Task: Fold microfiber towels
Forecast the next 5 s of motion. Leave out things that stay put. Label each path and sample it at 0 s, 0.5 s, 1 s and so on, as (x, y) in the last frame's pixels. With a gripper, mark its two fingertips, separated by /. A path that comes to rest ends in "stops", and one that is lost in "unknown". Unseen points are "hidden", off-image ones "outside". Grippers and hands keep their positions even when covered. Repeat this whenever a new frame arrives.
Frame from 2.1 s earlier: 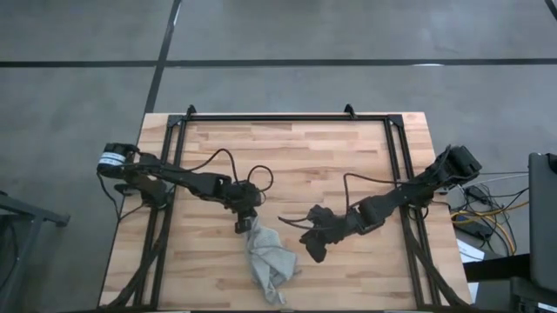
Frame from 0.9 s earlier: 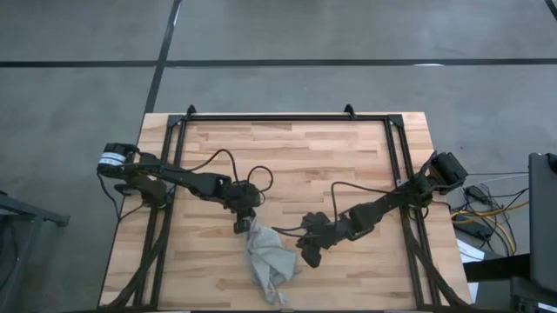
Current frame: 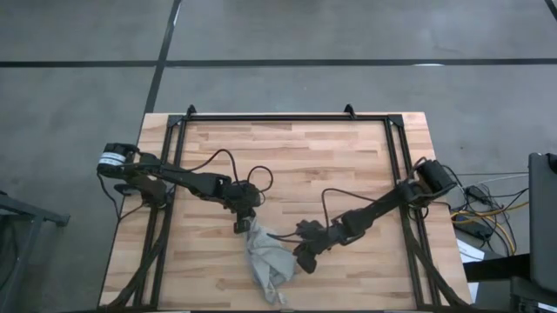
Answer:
gray microfiber towel: (270, 260) (270, 260) (270, 260) (270, 260) (269, 260) (270, 254) (272, 248) (276, 236) (285, 215) (283, 207) (286, 204)
robot's left gripper: (255, 214)/(255, 214) (255, 214)/(255, 214) (256, 214)/(256, 214) (256, 214)/(256, 214) (255, 215)/(255, 215) (254, 215)/(254, 215) (253, 206)/(253, 206) (243, 196)/(243, 196) (243, 188)/(243, 188) (235, 177)/(235, 177) (232, 184)/(232, 184)
robot's right gripper: (293, 254)/(294, 252) (293, 257)/(294, 255) (288, 265)/(289, 263) (289, 264)/(289, 264) (290, 259)/(290, 259) (298, 237)/(298, 237) (306, 223)/(306, 223) (315, 202)/(315, 202) (322, 187)/(322, 187) (329, 179)/(329, 179) (329, 175)/(329, 175)

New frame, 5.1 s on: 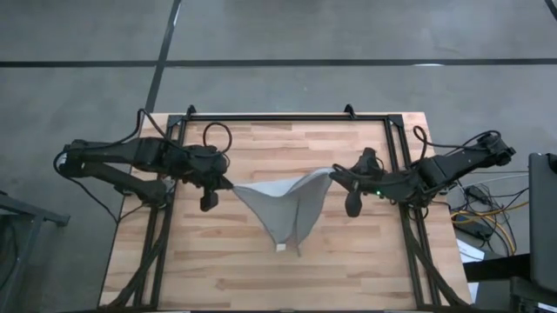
gray microfiber towel: (286, 203) (264, 217) (245, 225) (230, 224) (230, 224) (231, 224) (231, 223) (235, 224) (240, 226) (246, 227) (248, 228)
robot's left gripper: (232, 186)/(232, 186) (221, 204)/(221, 204) (211, 199)/(211, 199) (224, 203)/(224, 203) (232, 205)/(232, 205) (234, 204)/(234, 204) (234, 203)/(234, 203) (239, 204)/(239, 204) (242, 202)/(242, 202) stops
robot's right gripper: (330, 175)/(330, 175) (338, 179)/(338, 179) (341, 183)/(341, 183) (327, 196)/(327, 196) (307, 219)/(307, 219) (293, 234)/(293, 232) (280, 238)/(280, 236) (275, 230)/(275, 229) (278, 224)/(278, 222) stops

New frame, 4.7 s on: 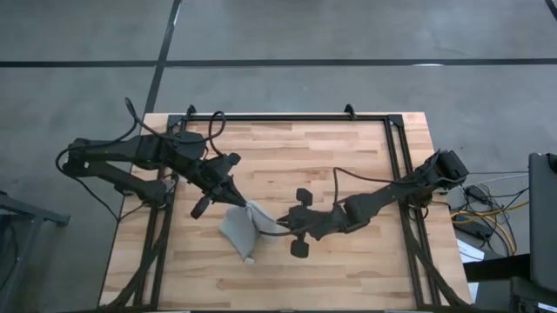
robot's right gripper: (277, 223)/(278, 221) (277, 222)/(277, 220) (277, 226)/(278, 218) (280, 228)/(282, 218) (284, 233)/(284, 226) (286, 234)/(286, 228) (283, 237)/(283, 231) (276, 243)/(276, 237) (274, 247)/(274, 238) stops

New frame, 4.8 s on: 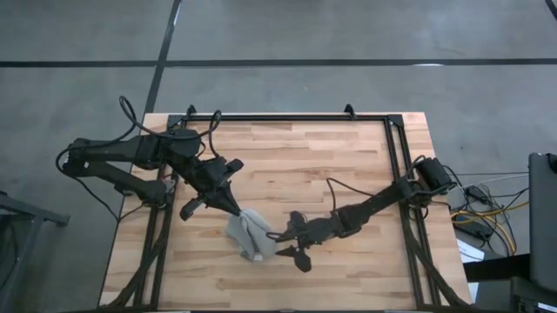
gray microfiber towel: (251, 234) (250, 234) (250, 234) (250, 235) (250, 235) (250, 234) (251, 233) (261, 227) (271, 222) (274, 225) (282, 223)
robot's left gripper: (240, 213)/(240, 213) (240, 213)/(240, 213) (240, 214)/(240, 214) (240, 214)/(240, 214) (240, 214)/(240, 214) (240, 214)/(240, 214) (238, 215)/(238, 215) (241, 210)/(241, 210) (247, 200)/(247, 200) (225, 223)/(225, 223) (220, 226)/(220, 226)
robot's right gripper: (276, 253)/(276, 242) (272, 243)/(272, 232) (273, 247)/(272, 237) (269, 247)/(268, 237) (269, 243)/(269, 241) (271, 242)/(271, 242) (274, 231)/(274, 231) (288, 210)/(288, 210) (303, 196)/(303, 196) (315, 202)/(315, 202) (330, 209)/(330, 209)

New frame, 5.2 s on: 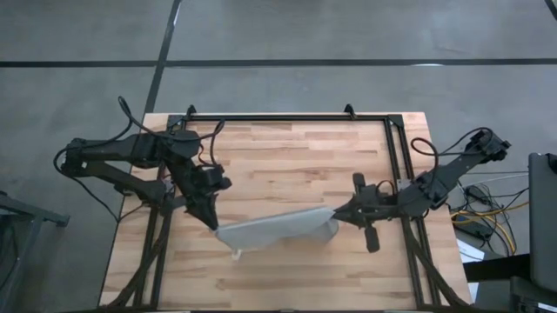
gray microfiber towel: (279, 228) (297, 245) (328, 258) (323, 258) (318, 258) (315, 255) (313, 251) (310, 246) (307, 241) (307, 239) (307, 231)
robot's left gripper: (216, 229)/(216, 229) (197, 237)/(197, 237) (197, 238)/(197, 238) (240, 213)/(239, 215) (252, 220)/(250, 228) (264, 226)/(262, 235) (282, 217)/(279, 228) (285, 207)/(283, 219) (281, 211)/(279, 222) (281, 203)/(279, 215) (283, 200)/(281, 212)
robot's right gripper: (330, 217)/(330, 217) (337, 235)/(337, 235) (335, 240)/(335, 240) (334, 239)/(334, 239) (326, 243)/(326, 243) (327, 240)/(327, 240) (326, 238)/(326, 238) (319, 223)/(319, 223) (317, 219)/(317, 219) (316, 214)/(316, 214) (317, 209)/(317, 209)

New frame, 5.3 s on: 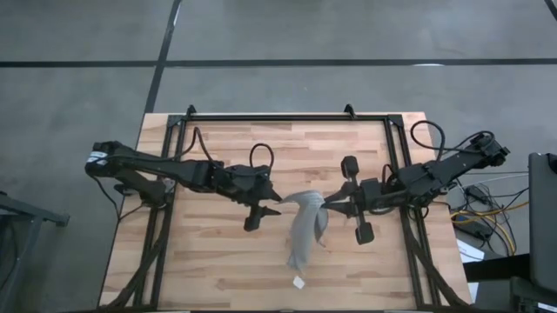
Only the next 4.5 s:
gray microfiber towel: (307, 226) (308, 227) (311, 234) (312, 235) (312, 235) (306, 235) (295, 235) (269, 239) (259, 247) (250, 254)
robot's left gripper: (282, 200)/(281, 213) (282, 200)/(280, 212) (283, 197)/(282, 209) (287, 200)/(285, 213) (287, 205)/(286, 214) (282, 211)/(282, 211) (255, 237)/(255, 237) (232, 236)/(232, 236) (217, 241)/(217, 241) (206, 246)/(205, 246)
robot's right gripper: (318, 204)/(318, 204) (320, 207)/(320, 207) (323, 216)/(323, 216) (323, 216)/(323, 216) (323, 216)/(323, 216) (322, 216)/(322, 216) (321, 219)/(321, 219) (307, 231)/(307, 231) (309, 239)/(309, 239) (308, 254)/(308, 254)

